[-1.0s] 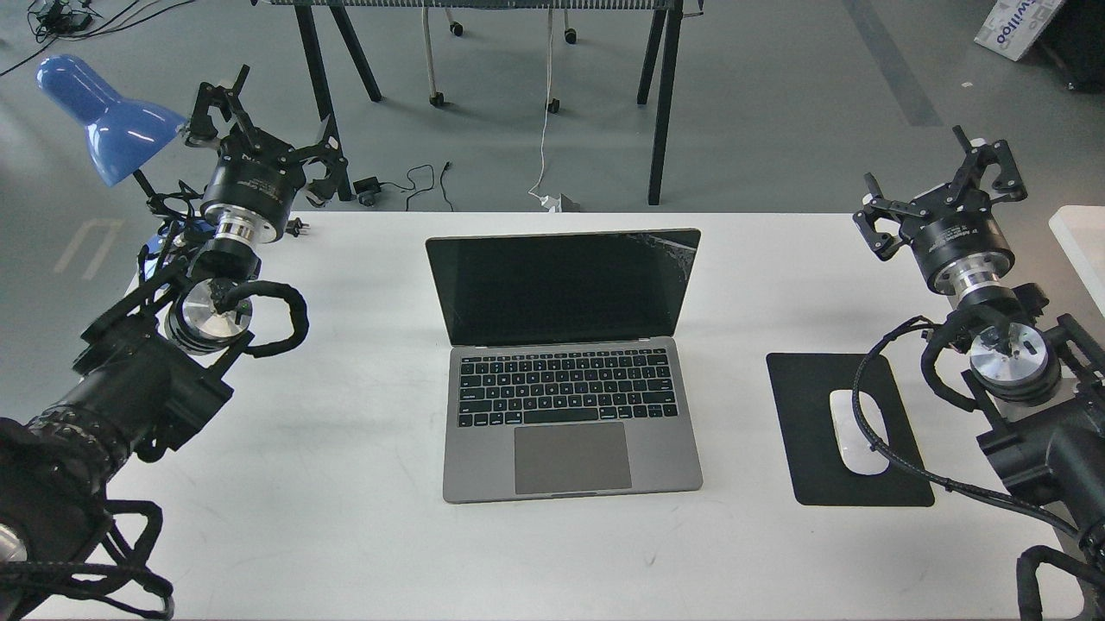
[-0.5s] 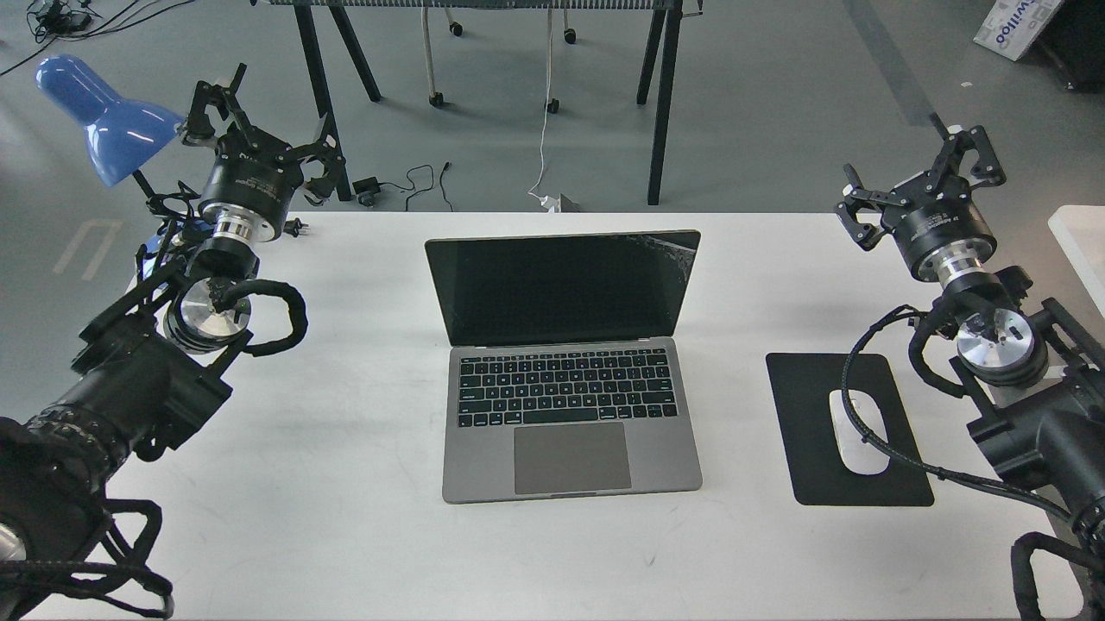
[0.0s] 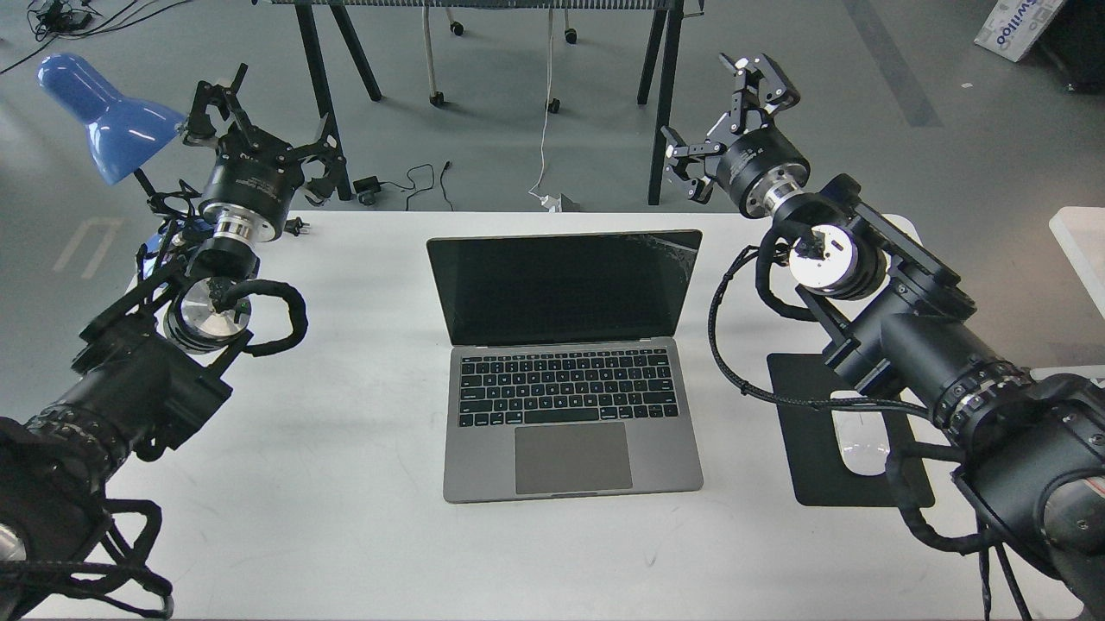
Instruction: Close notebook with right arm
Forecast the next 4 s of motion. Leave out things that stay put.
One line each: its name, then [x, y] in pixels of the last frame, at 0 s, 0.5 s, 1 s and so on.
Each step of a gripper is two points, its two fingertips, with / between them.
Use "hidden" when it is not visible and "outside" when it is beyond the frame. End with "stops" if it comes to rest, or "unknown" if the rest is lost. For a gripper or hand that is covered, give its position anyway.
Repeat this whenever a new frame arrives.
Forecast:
grey laptop: [566, 366] [567, 374] [568, 391] [570, 419] stops
robot's right gripper: [712, 63]/[661, 130] [682, 92]/[642, 160] [631, 129]/[597, 201] [627, 198]/[600, 271] [607, 298]/[587, 371] [623, 354]/[608, 423] [640, 365]/[625, 432] [722, 190]/[675, 258] [918, 67]/[830, 118]

